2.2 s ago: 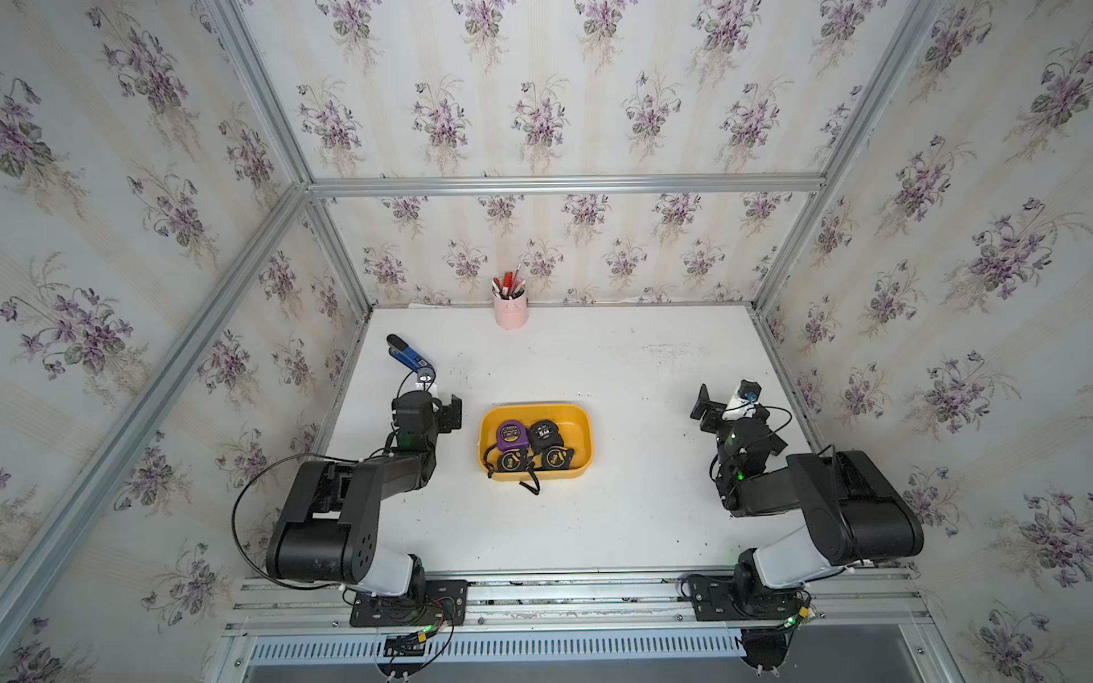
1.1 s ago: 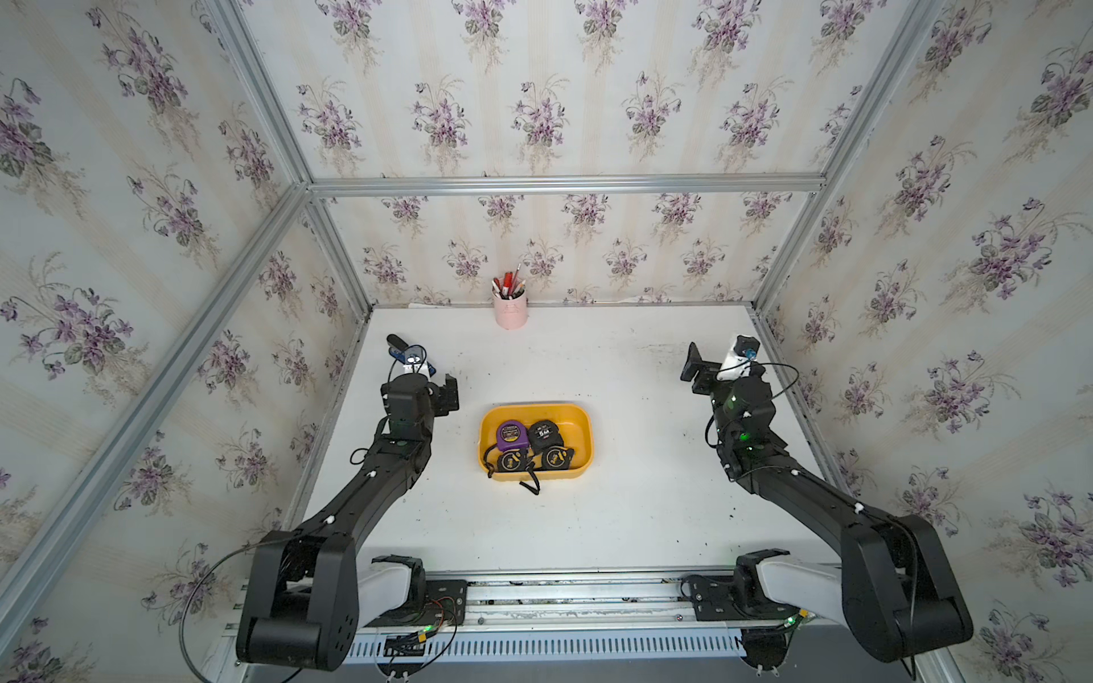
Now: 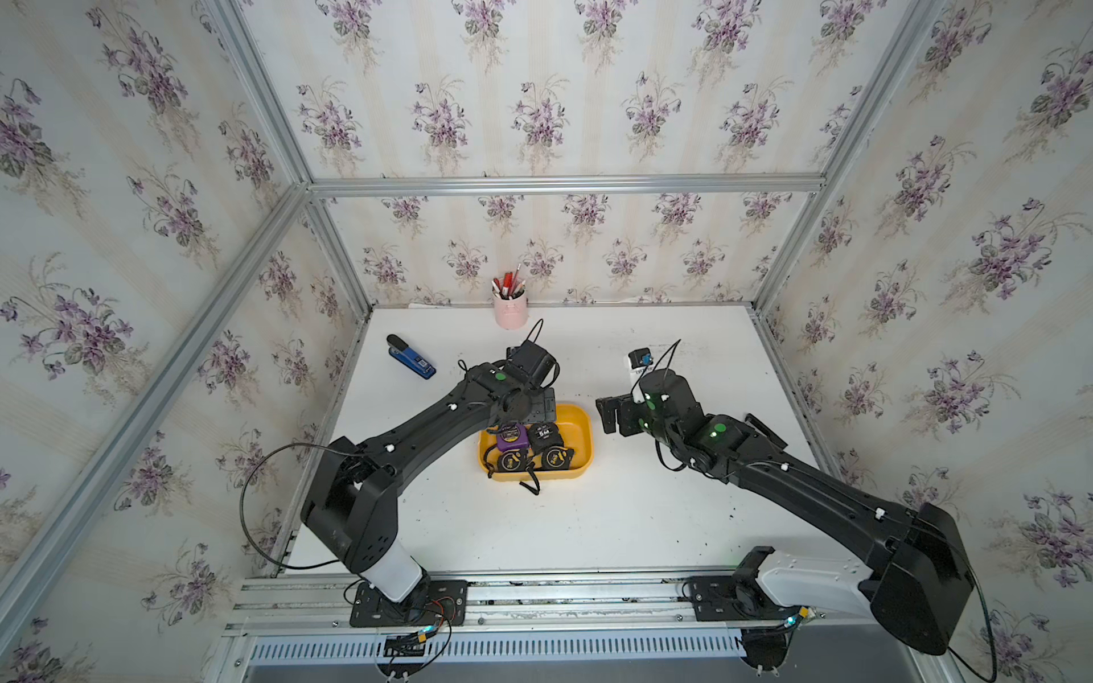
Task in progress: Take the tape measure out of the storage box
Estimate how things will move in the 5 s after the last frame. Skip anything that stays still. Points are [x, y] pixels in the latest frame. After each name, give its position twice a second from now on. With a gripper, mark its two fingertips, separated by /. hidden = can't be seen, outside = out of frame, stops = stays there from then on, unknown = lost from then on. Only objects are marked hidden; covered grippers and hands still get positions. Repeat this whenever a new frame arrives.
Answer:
black tape measure: [545, 435] [545, 435] [545, 435] [547, 435] [548, 435] [548, 435] [545, 429] [541, 404] [539, 381] [547, 367] [558, 361]
robot's left gripper: [502, 413]/[545, 409] [524, 420]/[565, 420] [531, 427]/[571, 431] [536, 430]/[575, 436] [531, 435]/[571, 443] [535, 438]/[567, 444] [538, 433]/[566, 438] [533, 409]/[563, 412] [528, 387]/[559, 382] [547, 378]/[572, 361] [562, 374]/[584, 352]
robot's right gripper: [598, 402]/[639, 392] [605, 400]/[648, 391] [608, 400]/[651, 392] [606, 400]/[649, 392] [604, 402]/[647, 394] [603, 403]/[646, 395] [602, 405]/[644, 396] [616, 400]/[659, 396] [610, 400]/[649, 400] [581, 399]/[610, 394] [572, 386]/[599, 379]

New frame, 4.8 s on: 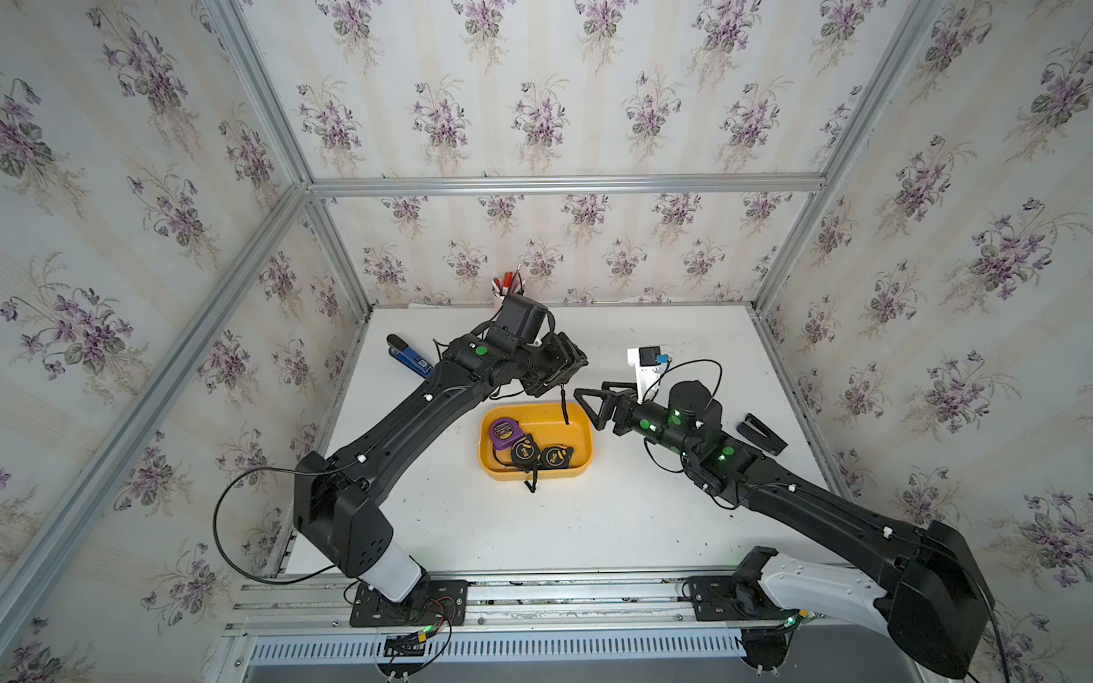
black tape measure: [557, 362] [558, 360] [562, 359] [563, 357] [579, 364] [604, 390] [613, 449] [592, 481] [569, 504] [543, 505] [527, 513]
robot's left gripper: [561, 377]/[584, 357] [561, 378]/[583, 356] [565, 378]/[586, 356] [564, 374]/[585, 352] [551, 371]/[583, 341] [513, 371]/[554, 354] [508, 375]/[551, 365] [505, 383]/[548, 377] [498, 379]/[543, 373] [481, 352]/[528, 342] [472, 338]/[521, 328]
robot's right gripper: [576, 392]/[602, 385] [566, 375]/[593, 368] [556, 365]/[581, 359] [558, 359]/[569, 357] [570, 362]/[582, 361] [599, 396]/[613, 395] [607, 453]/[622, 453] [591, 487]/[603, 485] [568, 511]/[579, 505] [542, 510]/[553, 503] [524, 517]/[535, 510]

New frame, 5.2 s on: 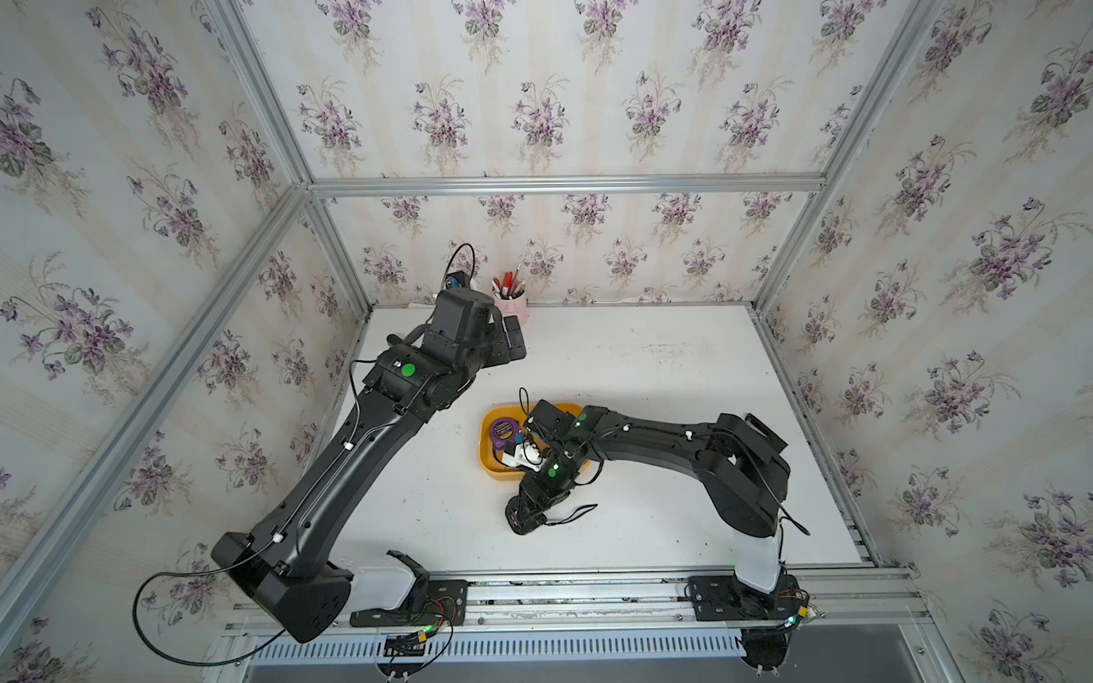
robot's left gripper: [469, 339]/[518, 329] [466, 340]/[516, 329] [466, 337]/[516, 327] [460, 343]/[511, 334] [461, 344]/[511, 334] [465, 347]/[514, 337] [459, 353]/[509, 345] [492, 389]/[537, 389] [528, 418]/[569, 428] [547, 435]/[584, 454] [540, 437]/[574, 459]
robot's right gripper: [519, 519]/[531, 513] [516, 528]/[528, 521] [514, 534]/[525, 526] [513, 535]/[526, 525] [516, 534]/[531, 521] [521, 529]/[539, 515] [541, 494]/[564, 476] [611, 378]/[652, 383] [630, 372]/[672, 382] stops

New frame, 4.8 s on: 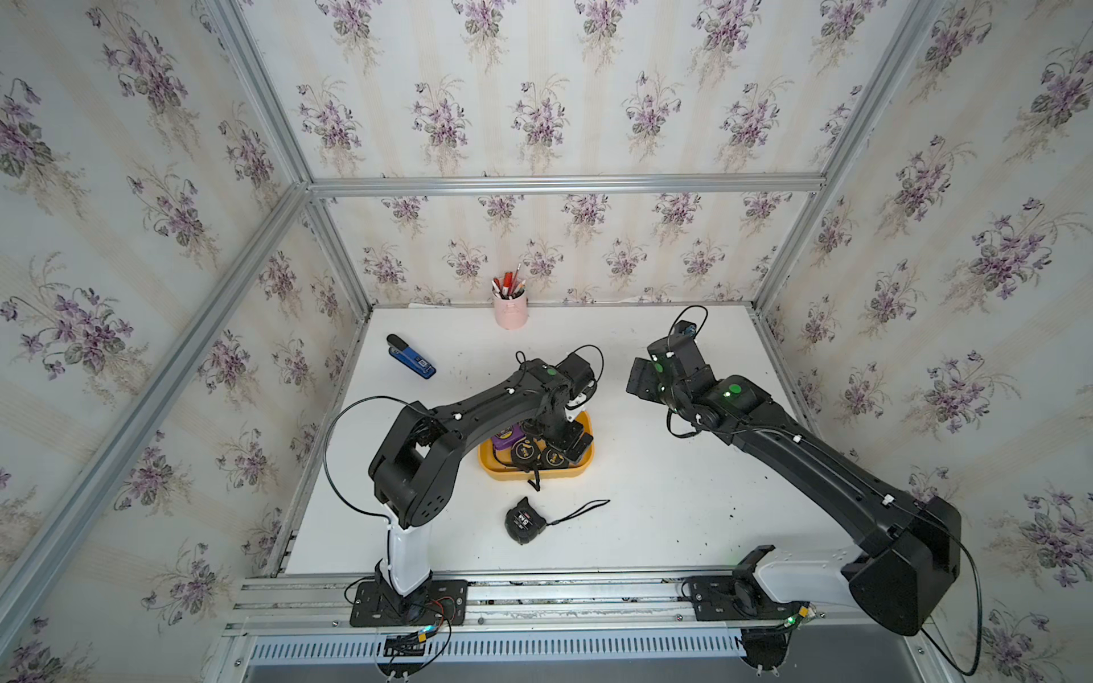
black and yellow tape measure: [555, 456] [555, 456] [555, 456] [555, 454] [557, 451] [554, 439] [552, 433] [554, 431] [555, 426] [551, 392] [556, 367]
robot's left gripper: [543, 438]/[578, 460] [539, 436]/[572, 461] [535, 434]/[564, 463] [534, 438]/[560, 469] [538, 436]/[563, 468] [537, 410]/[564, 440] [537, 411]/[563, 442] [541, 418]/[565, 446] [547, 419]/[564, 438] [544, 379]/[566, 396] [538, 364]/[567, 363]
robot's right gripper: [633, 371]/[674, 381] [630, 373]/[670, 383] [629, 375]/[668, 385] [628, 374]/[667, 384] [626, 374]/[665, 385] [623, 376]/[661, 386] [621, 376]/[658, 386] [618, 374]/[655, 385] [617, 375]/[654, 385] [619, 381]/[656, 391] [598, 398]/[623, 400]

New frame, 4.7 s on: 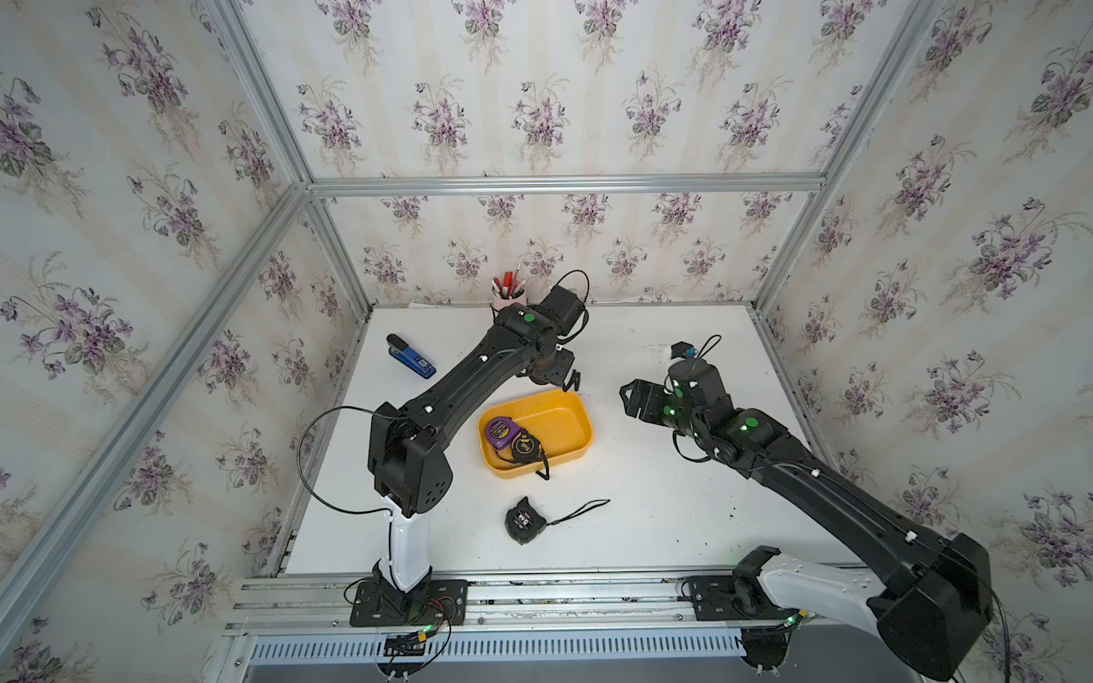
black and yellow tape measure: [548, 371] [561, 365] [573, 361] [580, 361] [591, 369] [610, 401] [614, 469] [581, 484] [571, 494] [574, 500] [577, 506]
robot's left gripper: [534, 363]/[560, 374] [541, 377]/[566, 364] [575, 376]/[592, 353] [577, 376]/[593, 352] [574, 375]/[592, 349] [550, 373]/[582, 344] [508, 393]/[552, 389] [490, 386]/[537, 384] [486, 379]/[533, 376] [486, 382]/[533, 380] [489, 393]/[535, 393]
robot's right gripper: [621, 391]/[655, 399] [591, 395]/[612, 392] [582, 383]/[604, 376] [575, 369]/[597, 363] [574, 363]/[583, 361] [613, 392]/[625, 392] [607, 468]/[620, 471] [571, 485]/[584, 487] [558, 495]/[571, 496] [557, 502]/[579, 504] [570, 486]/[602, 485]

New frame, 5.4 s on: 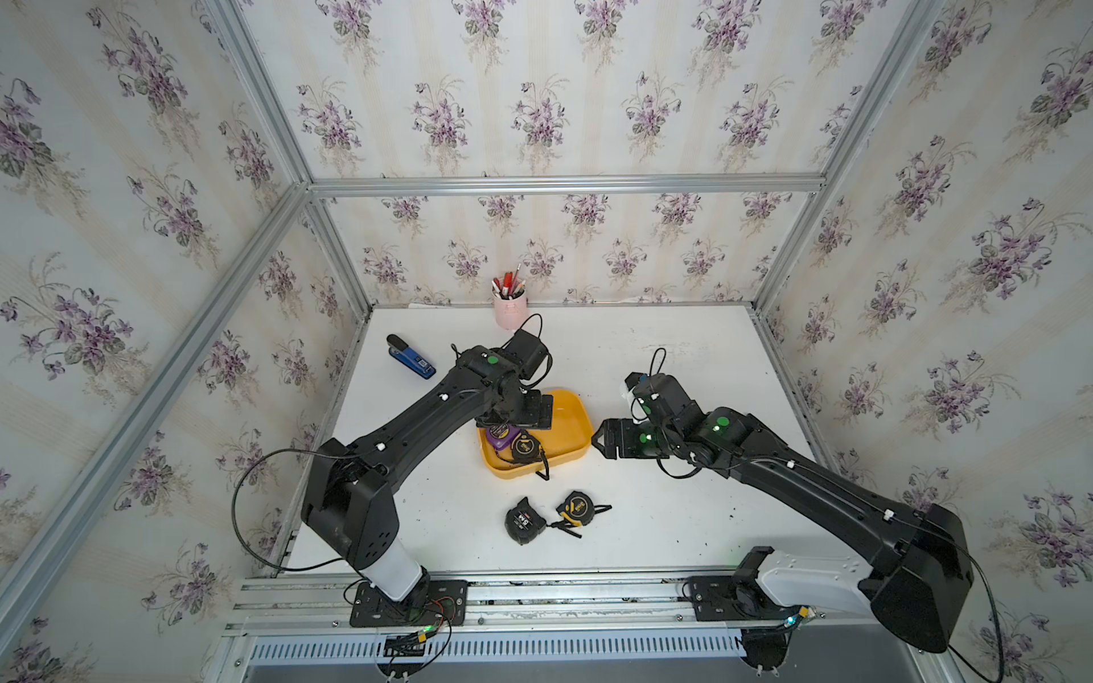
black and yellow tape measure: [526, 446] [526, 446] [526, 446] [526, 447] [533, 428] [541, 403] [550, 379] [561, 370] [573, 373] [591, 387] [610, 403]
robot's left gripper: [500, 422]/[545, 423] [510, 440]/[553, 439] [510, 445]/[551, 441] [509, 451]/[550, 444] [519, 453]/[540, 448] [530, 420]/[557, 413] [544, 391]/[570, 380] [561, 385]/[585, 368] [570, 384]/[592, 365] [569, 381]/[603, 353] [530, 403]/[572, 389]
robot's right gripper: [593, 441]/[627, 441] [597, 438]/[630, 440] [600, 436]/[632, 438] [599, 435]/[631, 438] [599, 435]/[631, 438] [599, 436]/[630, 440] [596, 415]/[625, 419] [579, 383]/[603, 384] [564, 374]/[578, 374] [580, 374]/[591, 373] [622, 446]/[635, 446]

